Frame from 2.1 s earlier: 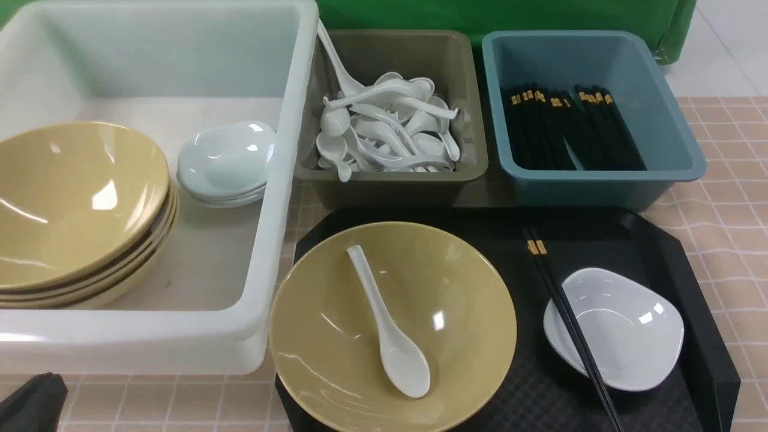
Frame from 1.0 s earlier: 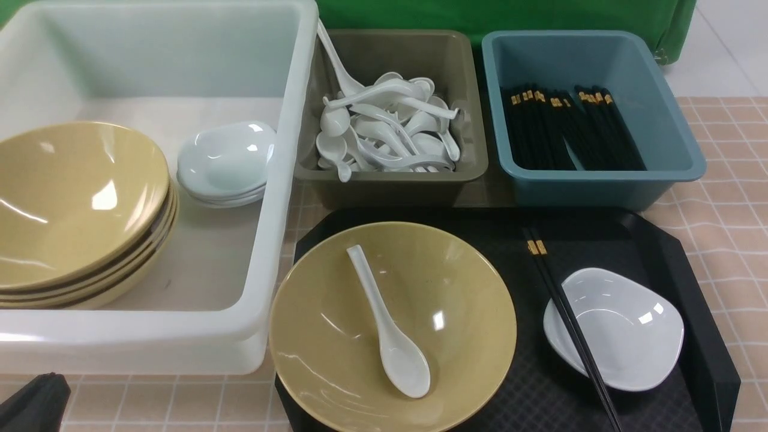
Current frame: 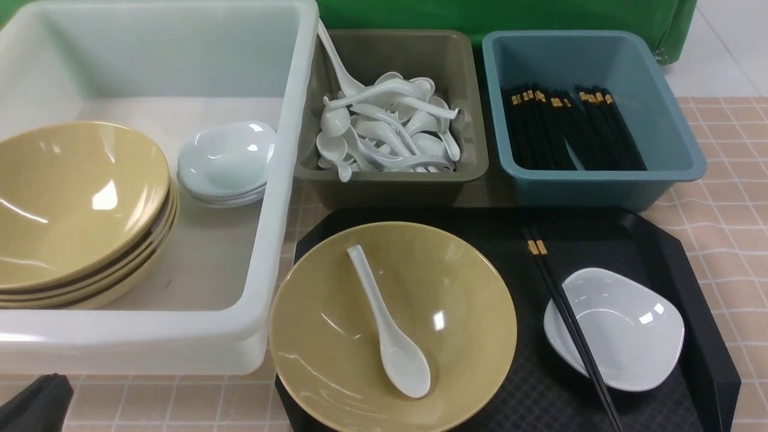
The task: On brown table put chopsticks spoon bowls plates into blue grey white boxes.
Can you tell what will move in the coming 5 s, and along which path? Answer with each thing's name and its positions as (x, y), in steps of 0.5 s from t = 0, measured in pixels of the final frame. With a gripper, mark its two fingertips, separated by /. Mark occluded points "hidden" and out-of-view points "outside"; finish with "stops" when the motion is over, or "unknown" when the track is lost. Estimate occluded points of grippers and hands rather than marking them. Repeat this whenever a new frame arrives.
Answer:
black chopsticks with gold bands: (574, 328) (574, 328) (574, 328) (574, 328) (574, 328) (574, 328) (574, 328) (574, 328) (575, 329) (583, 316) (591, 287)
robot's left gripper: (62, 389)/(65, 389) (63, 388)/(65, 388) (81, 354)/(81, 353) (75, 327)/(75, 327) (103, 328)/(105, 329) (241, 303)/(242, 304) (345, 338)/(346, 340) (350, 332)/(351, 334) (348, 343)/(349, 345) (346, 346)/(347, 348) (357, 324)/(359, 326)
robot's right gripper: outside outside outside outside outside (745, 331)/outside (620, 307)/(641, 294) (558, 315)/(595, 299) (553, 325)/(586, 311) (566, 331)/(579, 325) (573, 287)/(585, 281)

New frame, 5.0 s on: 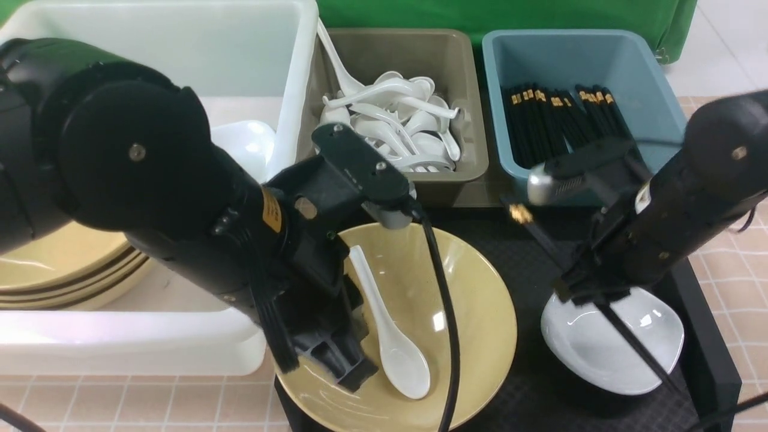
black chopsticks with gold bands: (594, 299) (561, 138) (558, 99) (556, 126) hidden hidden (556, 132) stops
white soup spoon: (394, 332) (394, 332) (394, 332) (394, 332) (394, 332) (394, 332) (394, 332) (396, 252) (401, 118) (415, 110) (423, 124)
robot's left gripper: (353, 332)/(355, 333) (347, 140)/(348, 141) (400, 47)/(402, 48) (396, 81)/(397, 82) (275, 92)/(277, 93) (200, 251)/(202, 253) (193, 277)/(194, 278) (191, 281)/(193, 282) (224, 226)/(225, 227) (284, 123)/(286, 123) (308, 115)/(310, 117)
robot's right gripper: (573, 298)/(586, 291) (528, 126)/(541, 121) (553, 51)/(566, 50) (556, 109)/(591, 106) (507, 91)/(542, 79) (386, 271)/(417, 237) (350, 302)/(381, 274) (364, 303)/(375, 294) (350, 115)/(360, 107) (395, 26)/(406, 21) (405, 66)/(445, 49)

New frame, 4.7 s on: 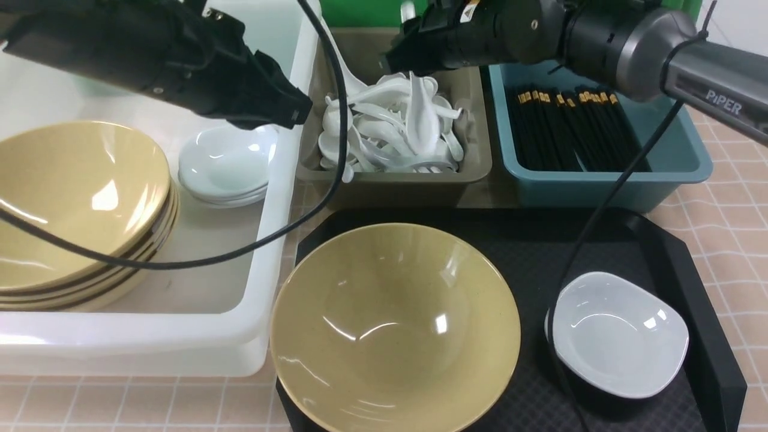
large tan bowl: (392, 326) (392, 326) (392, 326) (413, 336) (442, 305) (277, 184) (80, 118) (61, 174) (58, 194) (52, 196) (46, 194)
robot's left gripper: (304, 110)/(305, 111) (325, 150)/(337, 159) (353, 202)/(385, 237) (389, 243)/(413, 268) (416, 255)/(417, 256) (246, 49)/(247, 49) outside outside outside (95, 149)/(107, 151) (218, 228)/(220, 228)
robot's right gripper: (397, 51)/(417, 44) (431, 62)/(470, 42) (538, 74)/(565, 50) (542, 97)/(561, 79) (526, 107)/(543, 92) (346, 80)/(348, 75) (163, 178)/(165, 173) (185, 174)/(187, 168) (220, 185)/(222, 180) (450, 56)/(454, 51) (674, 139)/(679, 133)

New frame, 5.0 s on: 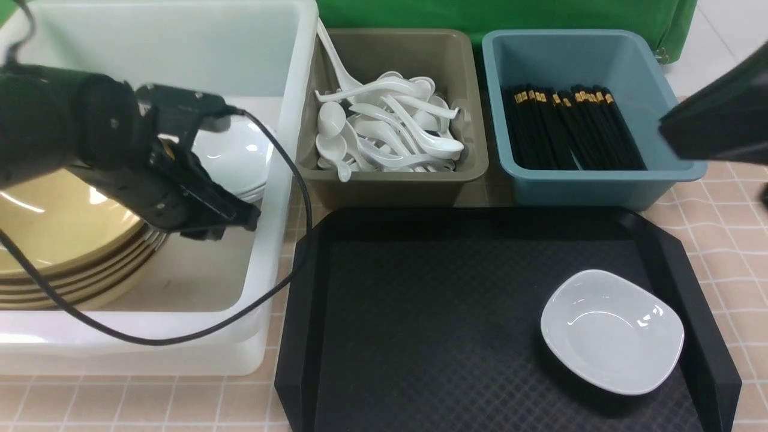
small white dish: (613, 331) (613, 331) (613, 331) (613, 331) (603, 324) (587, 311) (474, 120) (182, 58) (217, 122) (221, 135) (224, 147)
robot's left gripper: (218, 228)/(220, 228) (163, 210)/(163, 211) (312, 196)/(313, 197) (530, 282)/(532, 284) (541, 295)/(581, 324) (572, 317)/(580, 322) (429, 92)/(430, 92) (140, 34)/(141, 34) (184, 106)/(185, 106) (180, 123)/(210, 128) (158, 26)/(190, 27)
robot's right gripper: (674, 139)/(679, 133) (701, 127)/(706, 121) (764, 116)/outside outside outside outside outside (447, 126)/(452, 118) (346, 135)/(349, 127) (341, 148)/(344, 139) (360, 155)/(364, 145)

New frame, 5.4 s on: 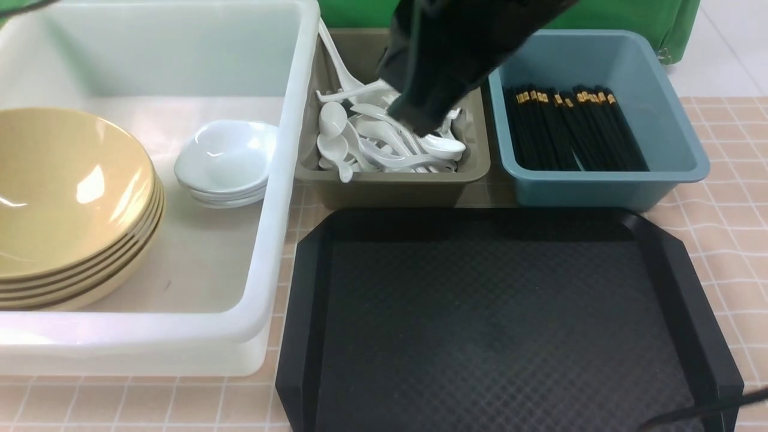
robot's left gripper: outside (16, 158)/(18, 158) outside/(2, 288) (3, 285)/(6, 286) (3, 285)/(6, 285) (3, 285)/(5, 285) (3, 285)/(5, 285) (2, 284)/(5, 285) (2, 284)/(5, 285) (2, 284)/(5, 285) (42, 296)/(45, 297)
robot's right gripper: (395, 81)/(402, 69) (472, 27)/(482, 13) (574, 61)/(587, 45) (586, 51)/(601, 32) (569, 79)/(583, 62) (708, 179)/(712, 176) outside outside stops

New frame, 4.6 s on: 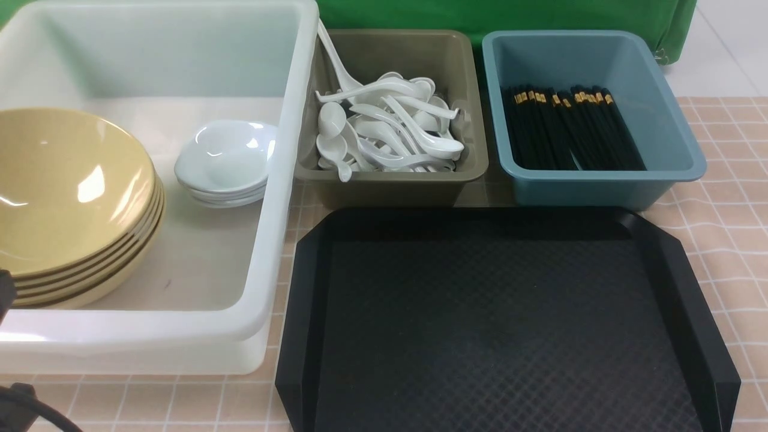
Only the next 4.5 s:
robot's left gripper: (2, 284)/(5, 285) (26, 294)/(29, 294) (13, 355)/(15, 355) (46, 389)/(49, 388) (47, 388)/(49, 388) (46, 388)/(48, 388) (46, 388)/(48, 388) (60, 388)/(62, 388) stops

